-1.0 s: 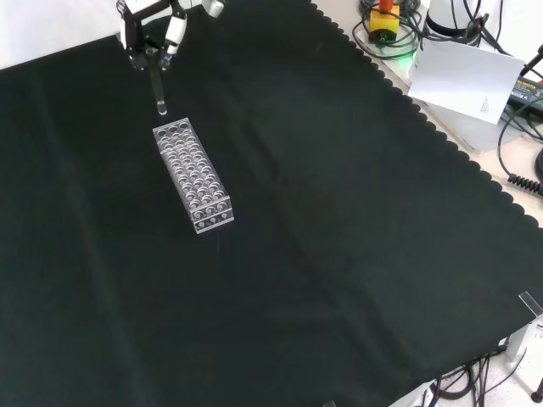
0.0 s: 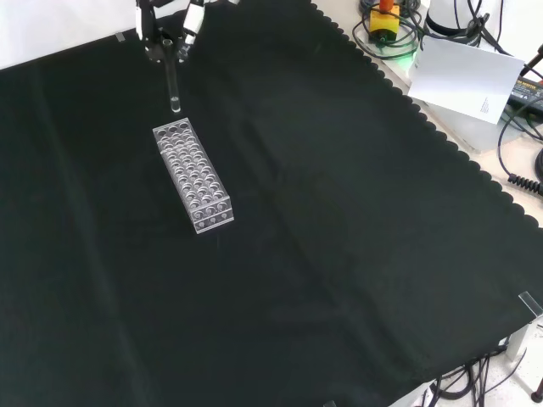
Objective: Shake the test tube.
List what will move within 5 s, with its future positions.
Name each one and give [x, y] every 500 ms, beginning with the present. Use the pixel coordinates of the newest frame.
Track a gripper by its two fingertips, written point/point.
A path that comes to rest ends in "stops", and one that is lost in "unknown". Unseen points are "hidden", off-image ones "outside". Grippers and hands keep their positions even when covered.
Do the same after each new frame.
clear glass test tube: [172, 76] [179, 91] [174, 83] [160, 61] [151, 46] [152, 61] [165, 101] [171, 122] [161, 105] [144, 70] [139, 45]
black and white robot gripper: [162, 56]/[176, 53] [169, 71]/[183, 68] [163, 64]/[178, 61] [150, 42]/[164, 39] [140, 27]/[154, 24] [141, 42]/[155, 39] [154, 82]/[168, 79] [160, 103]/[174, 99] [150, 87]/[165, 84] [133, 53]/[148, 49] [128, 27]/[143, 24]

